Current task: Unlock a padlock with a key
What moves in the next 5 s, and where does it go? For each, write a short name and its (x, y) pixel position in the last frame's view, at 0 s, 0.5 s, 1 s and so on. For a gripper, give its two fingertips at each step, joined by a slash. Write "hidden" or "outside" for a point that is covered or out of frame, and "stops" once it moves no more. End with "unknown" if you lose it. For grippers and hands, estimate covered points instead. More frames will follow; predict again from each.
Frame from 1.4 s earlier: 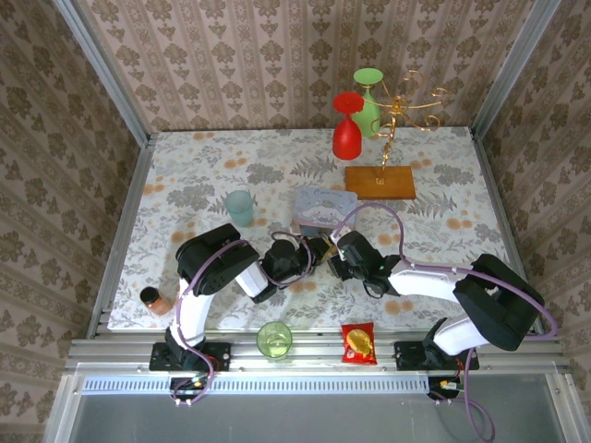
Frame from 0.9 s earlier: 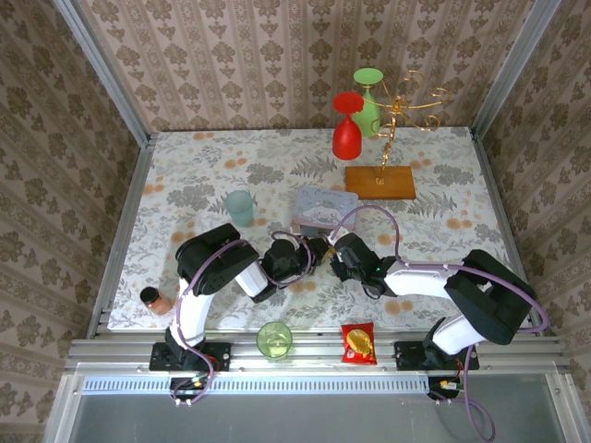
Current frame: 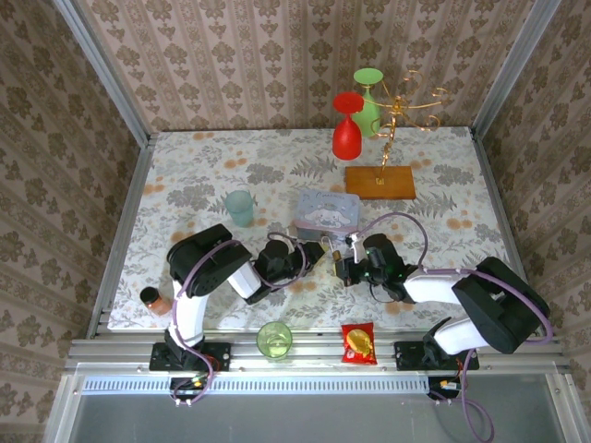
brass padlock: (333, 255) (337, 258) (336, 256) (336, 255) (335, 254) (334, 252) (333, 251) (335, 250) (336, 249) (338, 248) (355, 236)
robot's left gripper: (326, 251)/(328, 247) (324, 250)/(327, 248) (330, 238)/(338, 236) (324, 249)/(331, 248) (318, 235)/(325, 234) (312, 242)/(319, 241) (310, 239)/(317, 239) (326, 200)/(333, 202) (322, 211)/(327, 212) (320, 213)/(323, 215) (318, 214)/(322, 216)
robot's right gripper: (335, 262)/(336, 262) (336, 263)/(337, 263) (338, 267)/(342, 267) (341, 261)/(349, 262) (330, 241)/(340, 240) (332, 249)/(340, 248) (332, 247)/(335, 247) (334, 248)/(334, 248) (334, 243)/(334, 243) (340, 236)/(340, 236) (357, 220)/(358, 220)

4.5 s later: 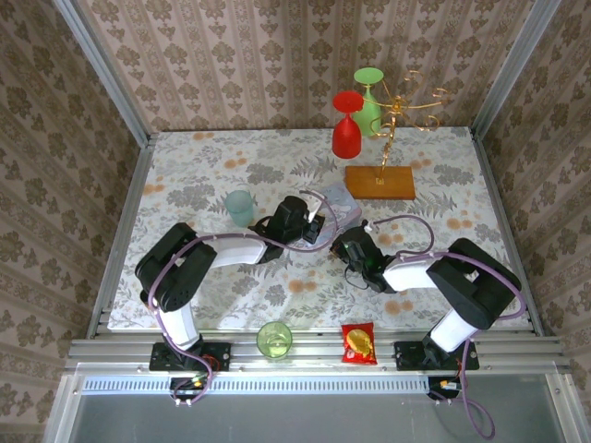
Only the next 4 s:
brass padlock: (338, 248) (355, 236) hidden hidden (383, 258) (374, 258) stops
lavender cartoon tin box: (328, 215) (325, 214) (311, 210) (302, 209) stops
robot's left gripper: (320, 213)/(323, 215) (318, 214)/(322, 216) (294, 201)/(303, 205) (280, 193)/(294, 198) (269, 214)/(283, 217) (266, 221)/(282, 224) (193, 195)/(227, 191) (164, 225)/(197, 220) (173, 212)/(205, 208)
robot's right gripper: (340, 236)/(340, 237) (357, 220)/(358, 220) (370, 214)/(371, 214) (396, 242)/(396, 243) (381, 252)/(382, 252) (370, 252)/(375, 253) (376, 211)/(411, 214) (418, 222)/(451, 227) (403, 203)/(435, 207)

